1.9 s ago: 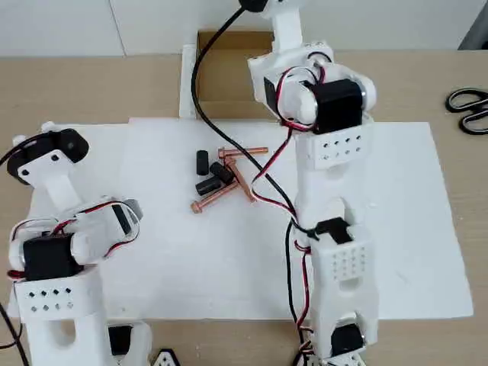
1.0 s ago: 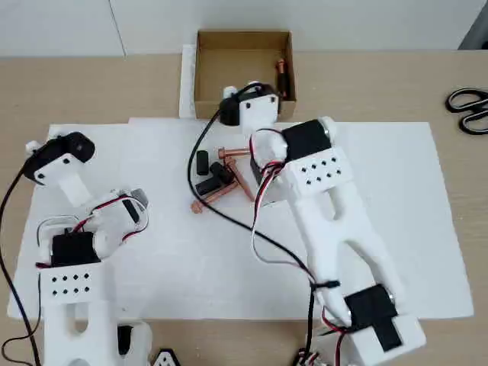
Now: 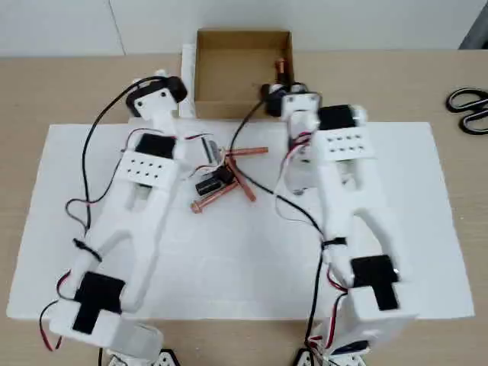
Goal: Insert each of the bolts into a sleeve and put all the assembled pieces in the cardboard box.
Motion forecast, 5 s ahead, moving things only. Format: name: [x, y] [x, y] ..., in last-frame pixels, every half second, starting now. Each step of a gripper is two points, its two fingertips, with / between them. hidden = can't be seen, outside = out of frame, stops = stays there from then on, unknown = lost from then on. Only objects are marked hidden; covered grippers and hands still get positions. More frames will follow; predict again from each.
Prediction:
copper bolt: [241, 180] [241, 180] [241, 180] [241, 180] [241, 180] [242, 179] [242, 180] [239, 176] [246, 166] [189, 152] [160, 185]
left gripper: [216, 158]/[192, 168] [234, 161]/[210, 170] [244, 163]/[221, 172] [244, 164]/[223, 173] [243, 165]/[223, 174] [242, 164]/[227, 172] [239, 164]/[228, 169] [235, 160]/[227, 164] [244, 150]/[236, 154] [189, 138]/[181, 141] [164, 174]/[155, 175]
right gripper: [297, 191]/[314, 189] [318, 171]/[336, 171] [321, 161]/[340, 161] stops

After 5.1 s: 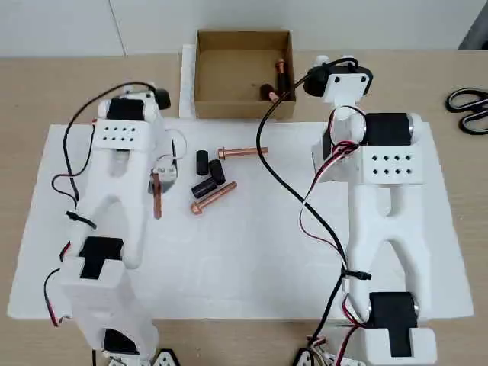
copper bolt: [156, 194] [151, 223] [153, 235] [153, 235] [150, 234] [147, 233] [146, 231] [153, 227] [152, 226] [142, 226] [140, 226]
left gripper: [161, 184]/[152, 184] [158, 220]/[146, 219] [163, 226]/[146, 225] [164, 223]/[146, 222] [159, 224]/[144, 222] [155, 224]/[141, 223] [152, 223]/[141, 223] [158, 220]/[147, 219] [157, 219]/[146, 218] [147, 219]/[137, 219] [146, 219]/[135, 219]
right gripper: [319, 161]/[339, 161] [319, 161]/[339, 161] [319, 161]/[339, 161] [319, 161]/[339, 161] [319, 161]/[339, 161] [319, 161]/[339, 161] [319, 161]/[339, 161] [319, 161]/[339, 161] [269, 158]/[289, 156] [226, 162]/[248, 162] [198, 175]/[221, 175]

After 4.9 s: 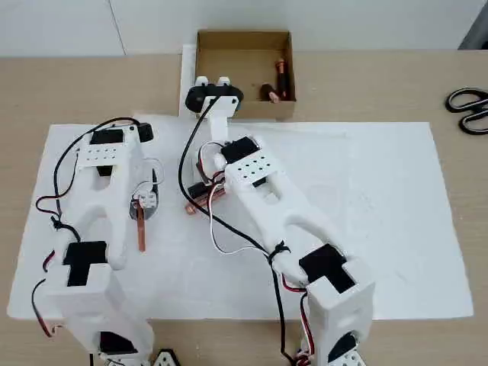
black sleeve: hidden hidden hidden hidden hidden hidden hidden [273, 181] [288, 201] [289, 205] [287, 206]
right gripper: [198, 175]/[221, 175] [196, 176]/[219, 177] [195, 177]/[218, 178] [201, 175]/[221, 176] [205, 173]/[224, 174] [207, 171]/[223, 171] [223, 166]/[238, 165] [265, 181]/[280, 178] [279, 202]/[295, 199] stops

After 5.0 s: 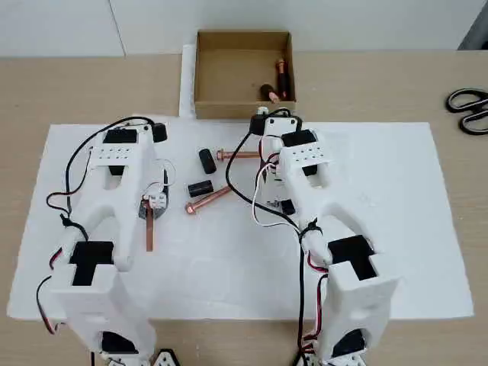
copper bolt: [149, 226] [148, 214] [147, 201] [145, 195] [143, 188] [155, 176] [229, 174] [270, 174] [284, 179] [281, 181] [278, 184]
black sleeve: [287, 206] hidden hidden hidden [302, 211] [301, 215] [298, 219] [288, 223] [284, 223] stops
left gripper: [155, 219]/[144, 218] [154, 205]/[143, 205] [152, 192]/[142, 192] [151, 182]/[140, 182] [149, 172]/[139, 172] [163, 156]/[152, 156] [237, 157]/[225, 155] [278, 157]/[266, 156] [293, 163]/[281, 161] [289, 166]/[277, 164] [286, 169]/[274, 167]
right gripper: [279, 205]/[294, 202] [279, 179]/[296, 177] [280, 153]/[297, 152] [286, 178]/[303, 175] [292, 203]/[309, 198] [290, 214]/[311, 211] [286, 216]/[308, 215] [275, 220]/[298, 218] [271, 221]/[294, 219] stops

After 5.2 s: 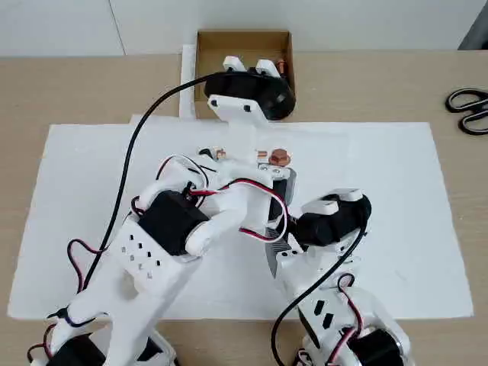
copper bolt: [278, 185] [277, 184] [266, 177] [237, 195] [230, 231] [229, 236] [229, 236] [229, 236] [231, 229] [244, 184] [246, 156]
left gripper: [285, 170]/[273, 168] [284, 168]/[272, 166] [274, 161]/[262, 159] [243, 180]/[233, 179] [236, 219]/[226, 218] [236, 225]/[225, 223] [240, 226]/[224, 223] [237, 225]/[226, 223] [237, 219]/[228, 218] [250, 174]/[240, 172] [252, 142]/[242, 141]

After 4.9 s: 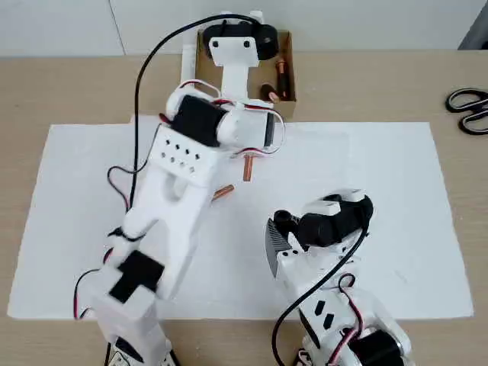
copper bolt: [249, 152] [230, 173] [266, 166] [287, 174] [286, 174] [277, 174] [253, 160] [274, 161] [284, 176] [285, 182] [286, 187]
left gripper: [255, 139]/[246, 137] [237, 155]/[226, 154] [274, 149]/[262, 148] [295, 157]/[284, 155] [295, 158]/[283, 155] [285, 156]/[273, 155] [257, 141]/[243, 142] [278, 143]/[266, 143] [291, 159]/[278, 157] [292, 165]/[279, 164] [293, 172]/[280, 170]

